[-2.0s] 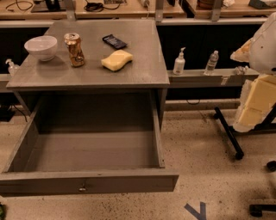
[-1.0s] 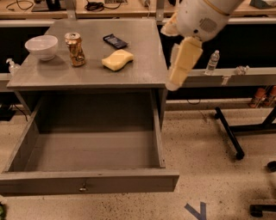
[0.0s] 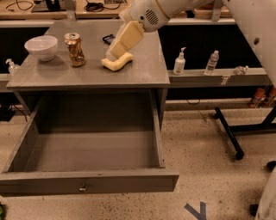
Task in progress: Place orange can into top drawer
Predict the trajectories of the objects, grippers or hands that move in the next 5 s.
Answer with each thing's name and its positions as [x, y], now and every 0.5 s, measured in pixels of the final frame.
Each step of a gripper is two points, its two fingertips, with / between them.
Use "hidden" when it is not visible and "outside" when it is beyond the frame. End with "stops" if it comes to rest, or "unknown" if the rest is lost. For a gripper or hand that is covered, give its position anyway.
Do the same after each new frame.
orange can: [75, 50] [75, 50] [75, 50] [75, 50] [75, 50] [75, 50] [75, 50] [75, 50] [75, 50] [75, 50] [74, 44]
robot gripper: [109, 58]/[119, 15] [103, 51]/[113, 8] [80, 34]/[93, 1] [62, 25]/[76, 3] [60, 30]/[73, 14] [57, 36]/[71, 24] [54, 32]/[69, 22] [56, 34]/[69, 24] [60, 41]/[72, 30] [63, 48]/[74, 36] [66, 45]/[75, 33]

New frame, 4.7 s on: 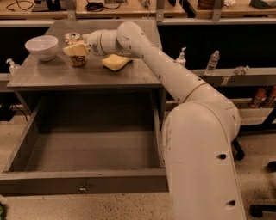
orange can: [75, 50] [74, 41] [74, 33] [78, 32] [83, 41] [82, 50] [78, 67] [76, 78] [78, 94] [81, 114] [84, 124]
robot gripper: [65, 51]/[75, 38] [66, 43]/[75, 30] [68, 35]/[75, 22] [75, 35]/[80, 22] [80, 43]/[85, 30] [79, 51]/[85, 39] [76, 68]/[82, 56] [75, 79]/[80, 68] [78, 96]/[83, 85] [81, 117]/[86, 106] [83, 127]/[88, 115]

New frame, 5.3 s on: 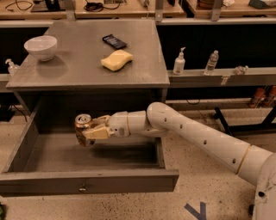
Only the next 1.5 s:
orange can: [85, 130] [87, 133] [95, 134] [95, 134]
robot gripper: [84, 134]/[89, 122] [85, 140]/[92, 123] [87, 152]/[100, 119] [95, 150]/[108, 116]

